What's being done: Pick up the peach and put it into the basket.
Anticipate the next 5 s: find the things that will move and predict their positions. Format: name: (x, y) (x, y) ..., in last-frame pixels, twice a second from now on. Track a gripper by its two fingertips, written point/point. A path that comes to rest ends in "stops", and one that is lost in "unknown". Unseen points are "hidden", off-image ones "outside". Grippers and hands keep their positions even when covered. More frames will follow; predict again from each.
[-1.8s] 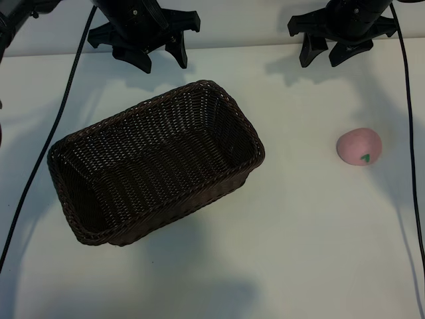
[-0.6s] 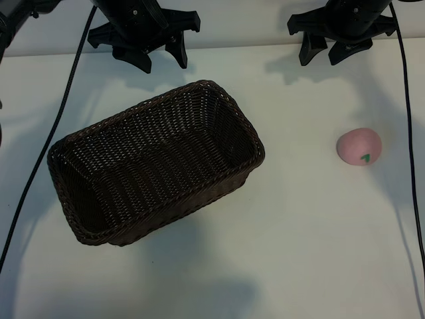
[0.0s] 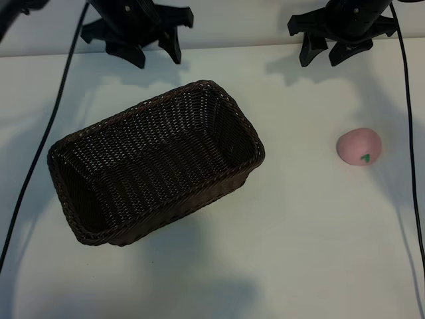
dark brown wicker basket: (156, 163) (156, 163) (156, 163) (156, 163) (156, 163) (156, 163) (166, 160) (168, 158) (163, 143) (162, 110) (186, 110)
robot's left gripper: (148, 61)/(180, 57) (106, 62)/(142, 59) (58, 144)/(98, 139) (26, 187)/(67, 177) (45, 193)/(83, 182) (72, 204)/(105, 191) (86, 201)/(102, 195) (92, 194)/(103, 189) (81, 172)/(89, 169) (76, 111)/(85, 109) (124, 112)/(132, 110)

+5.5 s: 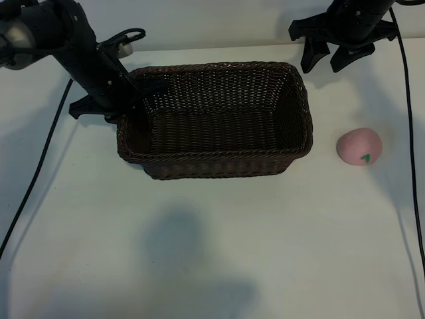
robot's left gripper: (142, 128)/(149, 126) (134, 132)/(157, 126) (111, 98)/(144, 90) (106, 66)/(139, 59) (110, 66)/(140, 59) stops
robot's right gripper: (306, 70)/(332, 70) (306, 70)/(332, 70) (306, 70)/(332, 70) (306, 70)/(332, 70) (305, 70)/(332, 70) (326, 73)/(354, 72) (343, 97)/(371, 93) (365, 100)/(395, 97) (362, 131)/(392, 128) (353, 131)/(381, 130) (363, 142)/(366, 142)

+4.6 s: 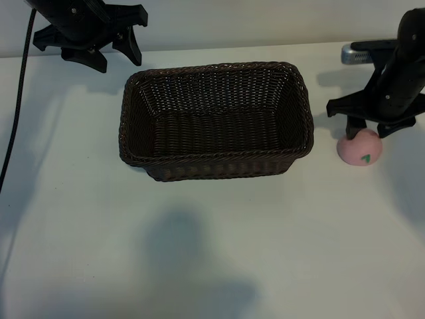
pink peach: (359, 147) (360, 143) (354, 95) (295, 88) (254, 107) (251, 119) (253, 126) (256, 132) stops
robot's right gripper: (351, 137)/(379, 135) (365, 141)/(367, 141) (369, 76)/(371, 76) (291, 77)/(294, 77) (246, 105)/(248, 104) (235, 107)/(258, 102) (270, 64)/(298, 60) (354, 41)/(382, 40) (333, 44)/(359, 43) (329, 46)/(355, 44) (329, 46)/(355, 43)

